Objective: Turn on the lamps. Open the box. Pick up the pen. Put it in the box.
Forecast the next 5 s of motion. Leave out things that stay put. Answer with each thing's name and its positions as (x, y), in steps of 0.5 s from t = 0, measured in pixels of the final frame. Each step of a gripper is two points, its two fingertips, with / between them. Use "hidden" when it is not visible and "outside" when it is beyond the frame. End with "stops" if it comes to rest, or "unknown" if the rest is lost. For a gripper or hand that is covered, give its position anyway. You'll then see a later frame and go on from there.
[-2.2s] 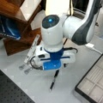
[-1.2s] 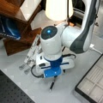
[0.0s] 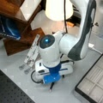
black and silver pen: (54, 80) (54, 80) (54, 80) (55, 79) (56, 76) (57, 71) (61, 67) (65, 63) (71, 62) (82, 64) (90, 69)
gripper: (49, 80)/(63, 77) (50, 80)/(62, 77) (53, 79)/(55, 79) (54, 79)/(56, 78) (55, 74)/(57, 74) (57, 70)/(59, 70) (61, 66)/(63, 66) (65, 61)/(67, 62) (72, 59)/(74, 60) (83, 61)/(85, 62) (94, 64)/(96, 65)

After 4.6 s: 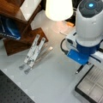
black and silver pen: (84, 64) (91, 71) (99, 77) (101, 82) (101, 84) (101, 85) (101, 84) stops
gripper: (85, 61)/(87, 63) (95, 64)/(98, 65) outside outside outside outside outside (100, 75)/outside (98, 72)/outside (95, 65)/outside (83, 54)/(99, 63)

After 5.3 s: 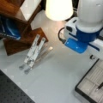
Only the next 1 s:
gripper: (76, 48)/(90, 57) (62, 42)/(76, 49) (59, 40)/(71, 48)

